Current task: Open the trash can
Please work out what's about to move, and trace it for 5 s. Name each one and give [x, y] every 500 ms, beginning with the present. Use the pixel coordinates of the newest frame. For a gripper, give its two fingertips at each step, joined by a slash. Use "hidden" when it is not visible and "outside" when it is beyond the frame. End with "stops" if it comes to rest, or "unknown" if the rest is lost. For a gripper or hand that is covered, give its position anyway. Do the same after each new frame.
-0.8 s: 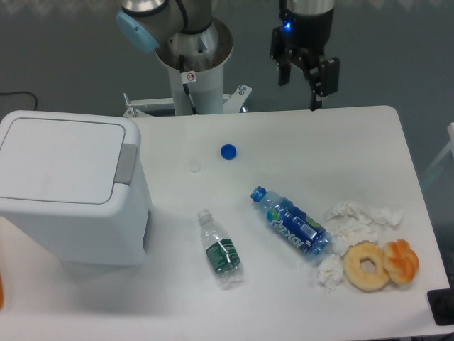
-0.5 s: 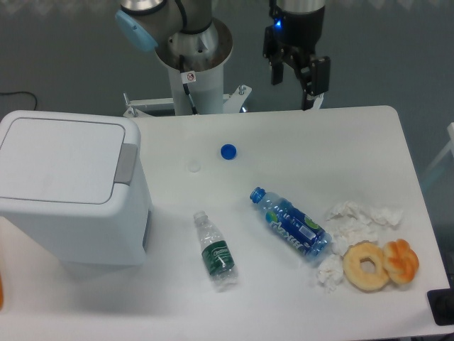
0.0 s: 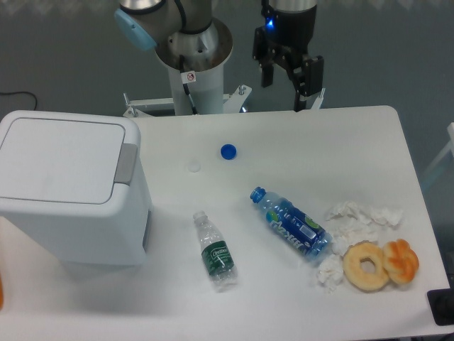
gripper: [298, 109]/[268, 86] [288, 113]/[251, 93] [267, 123]/[219, 106] [249, 143]/[197, 128] [211, 167]/[158, 150] [195, 176]/[142, 157] [182, 184]/[131, 164] [176, 187]/[126, 167] [170, 189]/[121, 169] stops

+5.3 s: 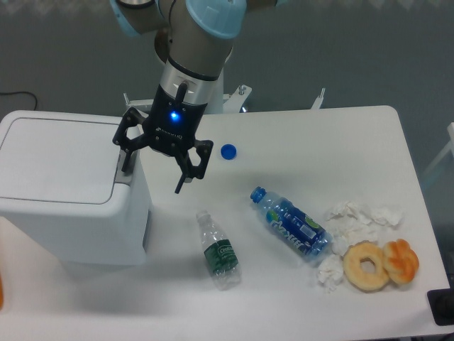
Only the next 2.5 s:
white trash can lid: [60, 161] [60, 161] [60, 161] [10, 131] [9, 139] [10, 138]
gripper: [175, 190]/[127, 170] [176, 190]/[127, 170] [176, 190]/[127, 170] [178, 190]/[130, 171] [185, 189]/[137, 170] [214, 180]/[160, 164]

